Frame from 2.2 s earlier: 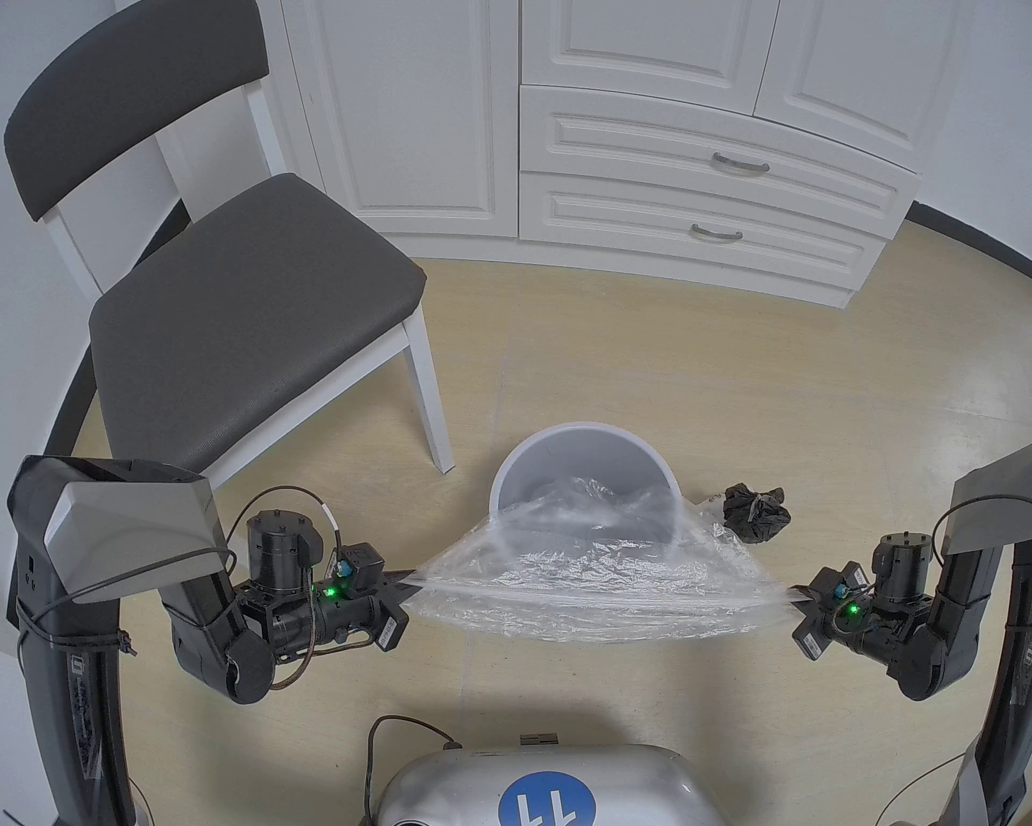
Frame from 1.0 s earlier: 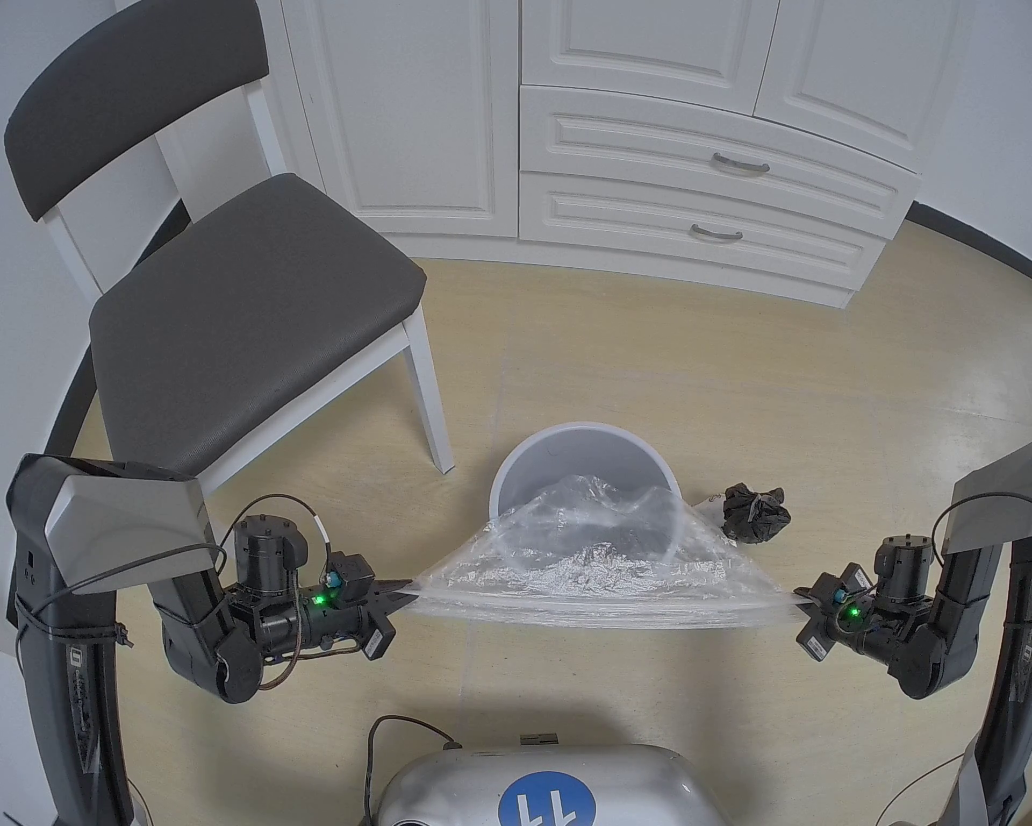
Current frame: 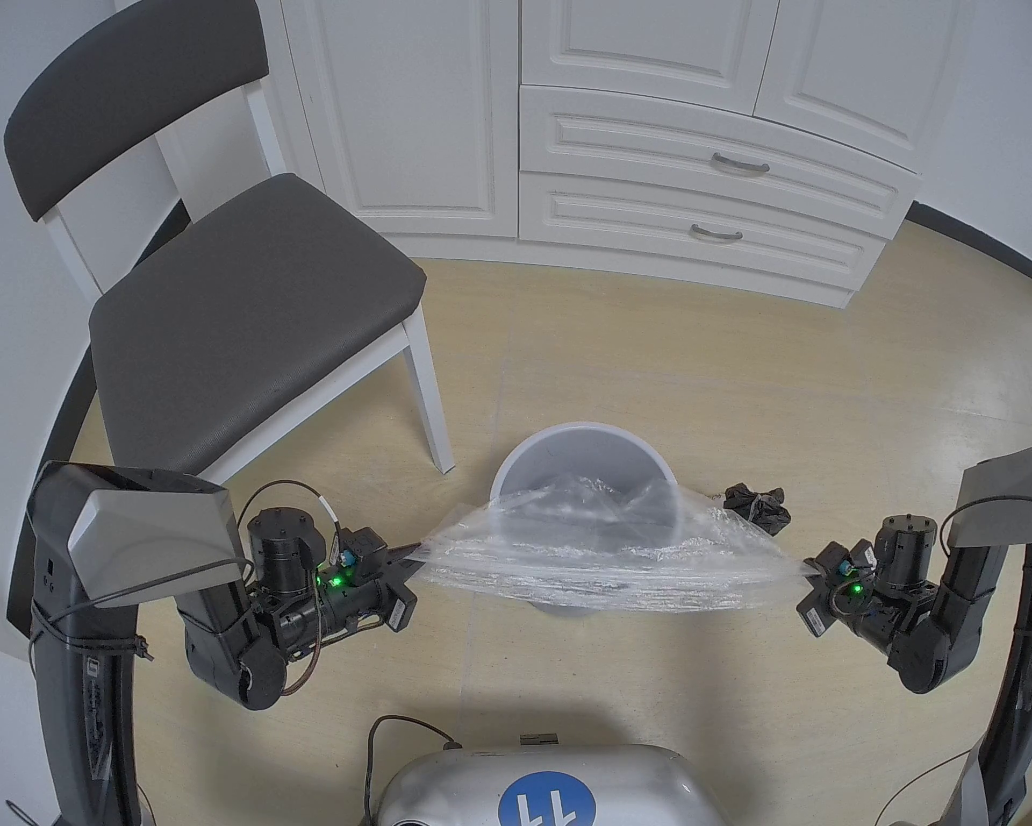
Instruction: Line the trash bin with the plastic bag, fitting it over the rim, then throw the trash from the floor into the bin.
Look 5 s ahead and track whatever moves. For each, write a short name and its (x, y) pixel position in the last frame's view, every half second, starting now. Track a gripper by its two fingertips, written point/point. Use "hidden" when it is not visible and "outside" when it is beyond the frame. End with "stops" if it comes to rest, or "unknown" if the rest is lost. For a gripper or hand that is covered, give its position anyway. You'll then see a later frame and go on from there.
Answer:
robot's left gripper: (422, 550)/(425, 553) (410, 575)/(413, 578) (417, 601)/(420, 605) (425, 595)/(428, 599) (440, 538)/(444, 541) (440, 530)/(444, 532) (429, 536)/(433, 539) (436, 531)/(439, 533) (435, 530)/(438, 533) (428, 531)/(431, 534) (424, 536)/(428, 538)
robot's right gripper: (807, 570)/(810, 567) (830, 581)/(833, 578) (826, 600)/(828, 596) (810, 597)/(812, 593) (788, 562)/(791, 560) (789, 552)/(792, 550) (793, 565)/(796, 562) (782, 568)/(791, 560) (750, 602)/(801, 543) (788, 587)/(821, 531) (809, 577)/(833, 532)

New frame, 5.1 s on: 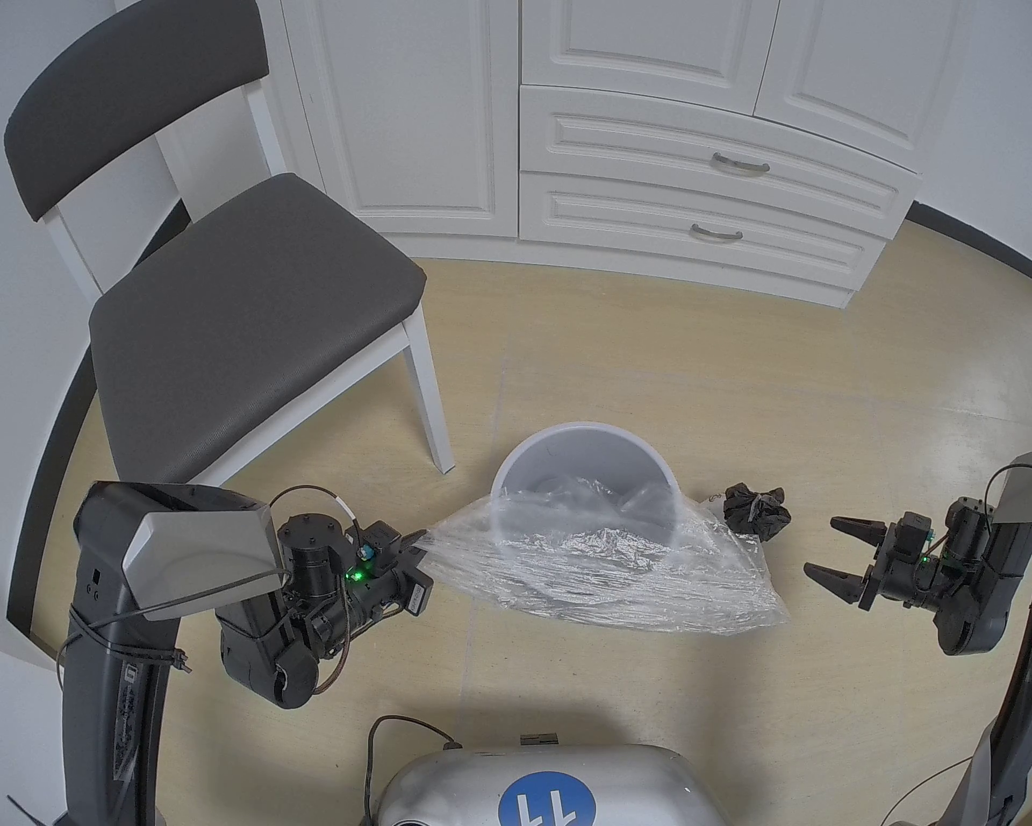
clear plastic bag: (613, 560) (606, 558) (604, 557) (601, 556) (600, 553) (600, 552) (598, 552) (597, 549) (593, 534) (589, 519) (595, 510)
robot's left gripper: (424, 536)/(428, 538) (424, 527)/(427, 530) (402, 505)/(446, 534) (391, 491)/(459, 532) (402, 473)/(473, 511) (404, 469)/(476, 505) (403, 467)/(475, 504) (402, 468)/(473, 505) (402, 469)/(473, 505) (417, 506)/(481, 555) (409, 505)/(473, 558)
robot's right gripper: (810, 570)/(834, 527) (770, 491)/(826, 453) (664, 503)/(722, 424) (627, 588)/(670, 496) (590, 602)/(628, 513) (573, 598)/(611, 515) (580, 574)/(624, 501) (604, 529)/(606, 525) (619, 466)/(622, 463) (620, 421)/(623, 418) (613, 398)/(617, 395)

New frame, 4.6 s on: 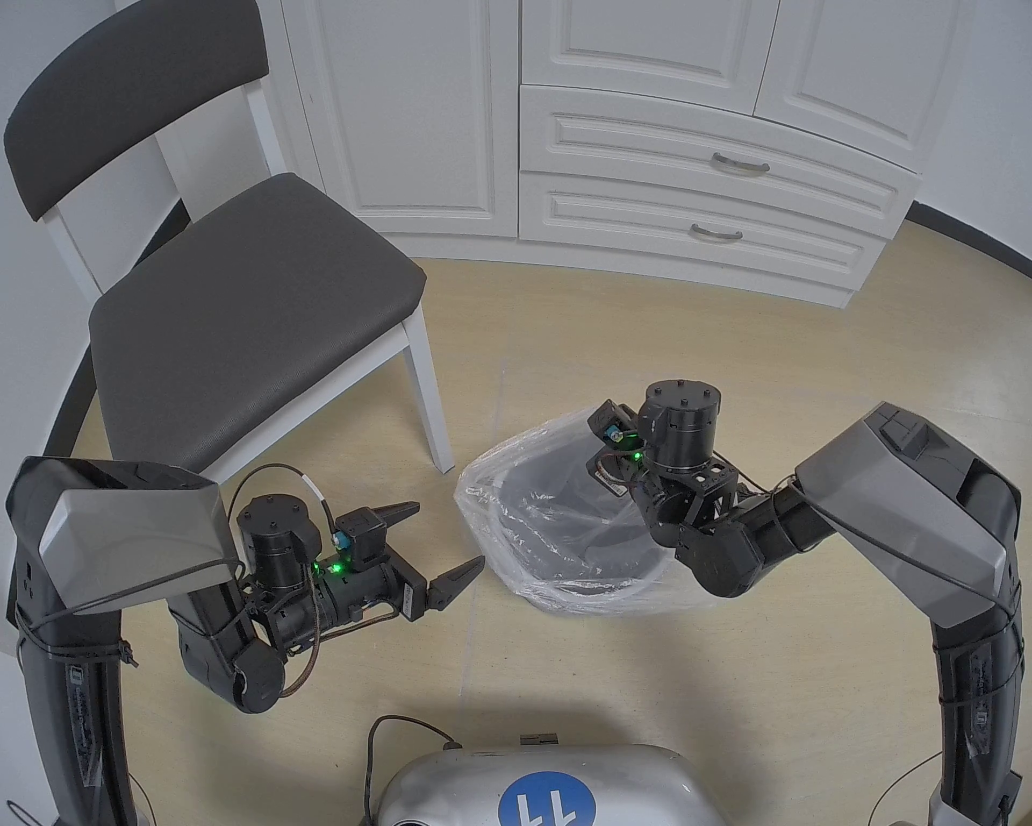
clear plastic bag: (589, 516) (596, 506) (598, 493) (592, 492) (588, 491) (587, 492) (588, 492) (589, 492) (586, 494) (580, 506) (576, 521)
robot's left gripper: (415, 509)/(478, 559) (409, 504)/(473, 557) (409, 501)/(473, 554) (409, 499)/(473, 552) (408, 497)/(472, 550) (405, 484)/(472, 534) (416, 478)/(496, 502) (434, 441)/(519, 432) (435, 493)/(519, 506) (375, 536)/(452, 567) (344, 524)/(418, 556)
robot's right gripper: (620, 413)/(623, 410) (612, 394)/(615, 391) (607, 364)/(610, 362) (596, 363)/(606, 358) (571, 408)/(635, 361) (605, 451)/(677, 403) (632, 458)/(713, 449) (633, 448)/(709, 450) (634, 496)/(711, 485) (640, 508)/(716, 493) (644, 512)/(720, 495)

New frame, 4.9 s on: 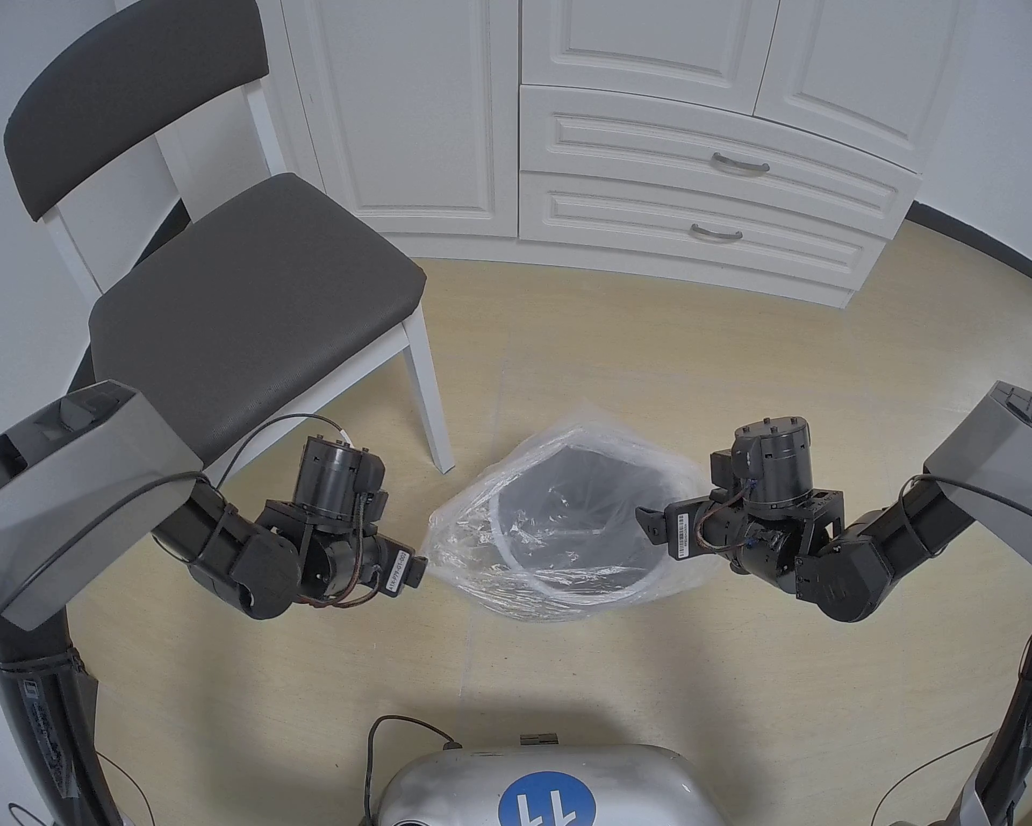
clear plastic bag: (576, 521) (580, 522) (581, 519) (581, 515) (582, 511) (586, 506) (590, 504) (593, 505) (594, 507) stops
robot's left gripper: (346, 529)/(420, 562) (396, 537)/(472, 563) (397, 533)/(475, 560) (398, 479)/(478, 488) (398, 457)/(476, 458) (401, 437)/(477, 432) (412, 425)/(486, 418) (414, 430)/(485, 422) (412, 446)/(481, 438) (405, 451)/(476, 444) (398, 462)/(472, 463)
robot's right gripper: (644, 511)/(720, 494) (642, 512)/(719, 495) (637, 483)/(714, 472) (623, 467)/(697, 464) (627, 453)/(699, 455) (642, 425)/(710, 436) (649, 401)/(711, 422) (651, 411)/(707, 440) (649, 412)/(704, 440) (654, 411)/(709, 440) (663, 453)/(728, 461)

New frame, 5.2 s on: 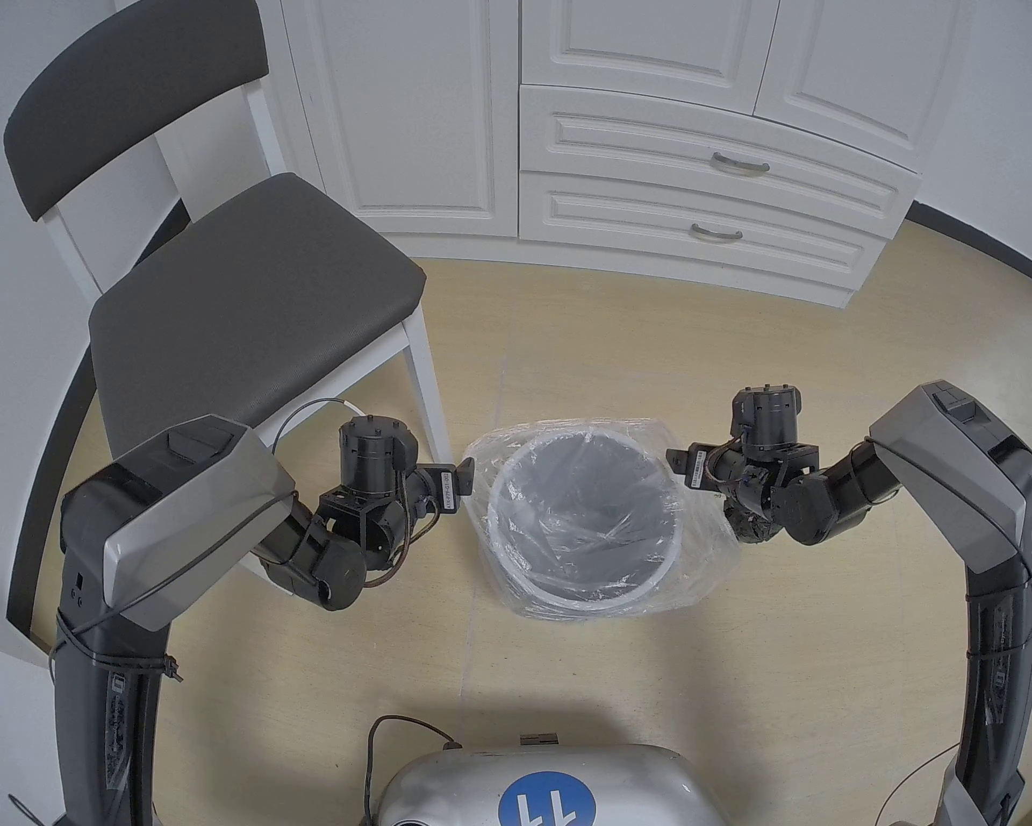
clear plastic bag: (595, 518) (595, 521) (595, 534) stops
robot's left gripper: (392, 462)/(465, 463) (398, 472)/(468, 473) (403, 498)/(471, 500) (391, 485)/(461, 487) (401, 509)/(469, 526) (424, 541)/(488, 555) (417, 538)/(484, 557) (407, 515)/(476, 539) (405, 497)/(475, 521) (405, 493)/(477, 518) (382, 465)/(457, 489)
robot's right gripper: (673, 453)/(736, 461) (670, 448)/(729, 462) (673, 469)/(730, 483) (682, 456)/(740, 469) (701, 489)/(762, 485) (708, 504)/(768, 495) (706, 517)/(766, 503) (687, 548)/(745, 533) (669, 552)/(726, 545) (687, 550)/(747, 534) (717, 506)/(780, 470)

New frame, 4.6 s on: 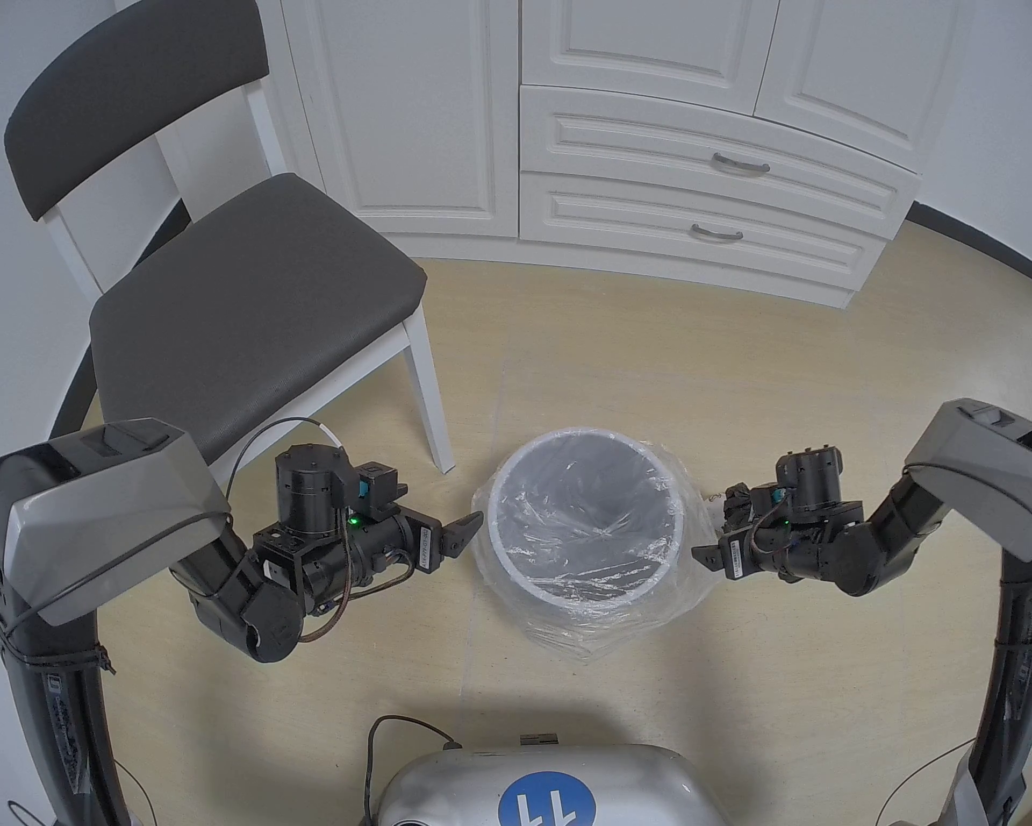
robot's left gripper: (404, 491)/(476, 517) (374, 456)/(449, 480) (317, 409)/(393, 433) (303, 394)/(378, 420) (308, 398)/(383, 426) stops
robot's right gripper: (697, 551)/(757, 530) (699, 493)/(763, 451) (624, 509)/(672, 433) (605, 538)/(646, 468) (627, 562)/(657, 488) (621, 574)/(650, 493) (600, 546)/(634, 476) (610, 584)/(639, 511) (601, 613)/(626, 535) (593, 618)/(618, 537) (585, 613)/(612, 540)

